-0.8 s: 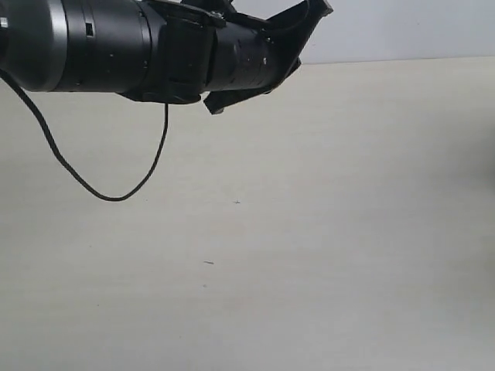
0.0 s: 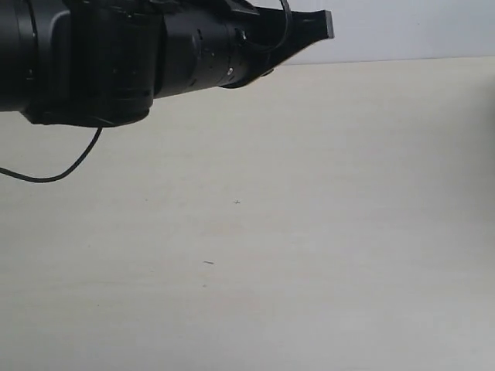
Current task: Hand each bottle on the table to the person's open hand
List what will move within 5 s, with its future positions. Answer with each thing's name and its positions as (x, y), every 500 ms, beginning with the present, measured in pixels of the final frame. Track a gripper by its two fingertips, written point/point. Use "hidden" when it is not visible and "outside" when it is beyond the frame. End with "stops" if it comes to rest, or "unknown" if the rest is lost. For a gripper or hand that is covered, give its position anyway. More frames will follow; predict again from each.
robot's left gripper: (293, 44)/(297, 43) (278, 29)/(282, 29) (245, 43)/(248, 45) (239, 95)/(239, 95) (140, 166)/(141, 166) (153, 199)/(153, 200) (128, 195)/(128, 196) outside outside outside outside

